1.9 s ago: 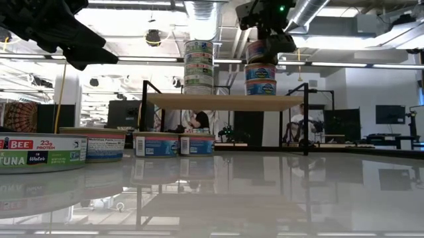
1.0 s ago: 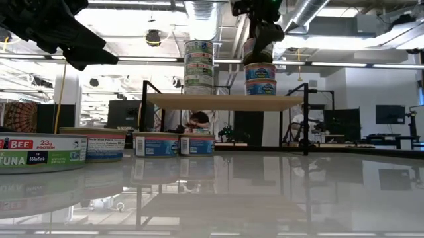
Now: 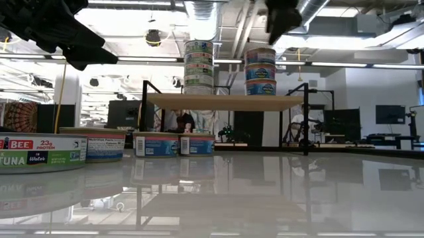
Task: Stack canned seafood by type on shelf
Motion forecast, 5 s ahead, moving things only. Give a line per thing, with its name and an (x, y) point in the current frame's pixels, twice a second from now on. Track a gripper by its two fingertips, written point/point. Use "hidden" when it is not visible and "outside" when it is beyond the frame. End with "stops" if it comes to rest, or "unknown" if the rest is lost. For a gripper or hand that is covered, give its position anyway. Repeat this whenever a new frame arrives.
blue and pink seafood can: (93, 145) (93, 145) (93, 145) (93, 145) (93, 145) (97, 145) (101, 145) (101, 145) (99, 141) (97, 136) (94, 132)
robot's left gripper: (116, 59)/(105, 45) (115, 58)/(103, 43) (100, 77)/(87, 60) (90, 101)/(86, 84) (78, 133)/(81, 121) (76, 131)/(74, 117) (84, 130)/(86, 122) (86, 132)/(91, 125) (94, 144)/(96, 143) (88, 152)/(88, 152) (84, 155)/(84, 155)
robot's right gripper: (269, 44)/(266, 31) (286, 57)/(284, 45) (280, 33)/(288, 29) (223, 36)/(235, 48) (204, 67)/(217, 73) (204, 66)/(215, 68) (206, 67)/(218, 70) (209, 64)/(219, 68) (209, 64)/(219, 67) (211, 65)/(220, 68) (212, 69)/(221, 71)

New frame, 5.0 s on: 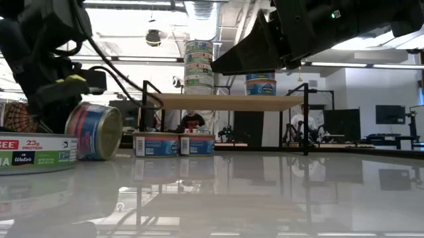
blue and pink seafood can: (94, 132) (94, 132) (94, 132) (94, 132) (94, 132) (92, 132) (94, 132) (92, 132) (81, 132) (94, 128) (137, 100)
robot's left gripper: (84, 155)/(84, 155) (92, 114)/(92, 113) (103, 83)/(75, 84) (101, 96)/(58, 98) (110, 103)/(72, 105) (107, 122)/(72, 124) (112, 119)/(78, 123) (112, 123)/(74, 125) (95, 127)/(67, 126) (102, 126)/(78, 127) (148, 90)/(126, 93)
robot's right gripper: (212, 69)/(221, 71) (212, 69)/(221, 71) (222, 89)/(230, 88) (227, 35)/(238, 55) (231, 19)/(245, 46) (222, 17)/(238, 41) (219, 16)/(234, 36) (212, 20)/(226, 38) (211, 18)/(226, 37) (210, 12)/(225, 32) (259, 9)/(266, 22)

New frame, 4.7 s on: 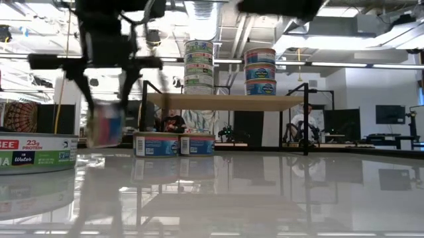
blue and pink seafood can: (106, 125) (158, 84) (206, 45) (237, 18) (244, 11) (259, 11) (276, 13) (279, 12) (274, 21) (270, 30) (266, 37)
robot's left gripper: (119, 115)/(96, 118) (173, 71)/(154, 74) (215, 38)/(206, 36) (243, 1)/outside outside outside outside (220, 21)/(217, 16) (209, 20)/(207, 15) (203, 18)/(204, 22) (203, 19)/(202, 26)
robot's right gripper: outside/(235, 13) (258, 44)/(263, 48) (252, 58)/(258, 60) (244, 35)/(252, 36) (251, 6)/(255, 11) outside/(266, 2) (280, 9)/(284, 12) (280, 5)/(284, 15) (271, 15)/(274, 28) (269, 26)/(270, 40) (268, 28)/(267, 44)

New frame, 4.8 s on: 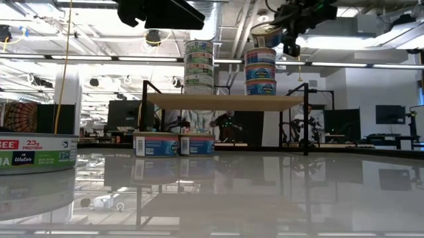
blue and pink seafood can: (267, 36) (265, 39) (263, 40) stops
robot's left gripper: (203, 19)/(202, 26) (203, 19)/(202, 27) (202, 19)/(202, 27) (202, 19)/(202, 27) (202, 19)/(202, 27) (202, 19)/(202, 27) (203, 14)/(200, 22) outside (198, 0)/outside (197, 4)/outside (197, 6)/(183, 1)
robot's right gripper: (269, 25)/(270, 40) (267, 30)/(267, 46) (264, 27)/(264, 44) (263, 27)/(263, 45) (264, 32)/(265, 50) (264, 35)/(266, 53) (264, 35)/(266, 53) (264, 35)/(266, 53) (265, 35)/(267, 53) (269, 34)/(271, 52) (268, 29)/(270, 47)

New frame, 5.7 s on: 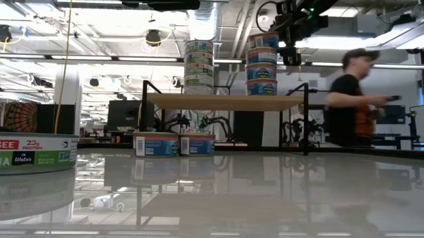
robot's left gripper: (197, 5)/outside (197, 8)/(185, 4) (197, 9)/(185, 5) outside/(208, 2) (222, 9)/(227, 21) (244, 23)/(249, 31) (252, 31)/(256, 31) (250, 33)/(253, 32) stops
robot's right gripper: (268, 34)/(270, 52) (268, 37)/(271, 55) (268, 30)/(271, 48) (269, 30)/(272, 49) (267, 31)/(269, 49) (266, 31)/(268, 49) (267, 33)/(269, 51) (266, 33)/(269, 51) (266, 24)/(270, 46) (269, 30)/(276, 52) (271, 34)/(278, 55)

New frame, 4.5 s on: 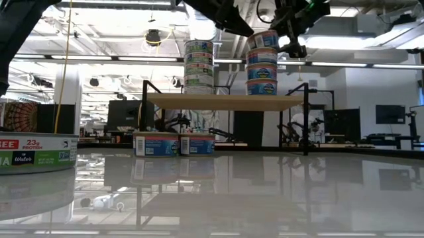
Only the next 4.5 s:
green Bumble Bee tuna can: (26, 153) (26, 153) (26, 153) (26, 153) (26, 153) (26, 153) (26, 153) (26, 153) (71, 152) (93, 152)
robot's left gripper: (250, 35)/(252, 34) (249, 35)/(251, 34) (247, 12)/(247, 8) (244, 4)/outside (184, 47)/(176, 39) (149, 82)/(142, 76) (59, 74)/(29, 53) (23, 112)/outside (70, 138)/(53, 141) (146, 109)/(141, 111)
robot's right gripper: (269, 30)/(276, 52) (271, 34)/(278, 55) (286, 30)/(294, 48) (300, 1)/(305, 17) (282, 23)/(282, 41) (259, 75)/(258, 88) (241, 54)/(241, 66) (235, 52)/(234, 65) (233, 46)/(232, 61) (246, 50)/(237, 57)

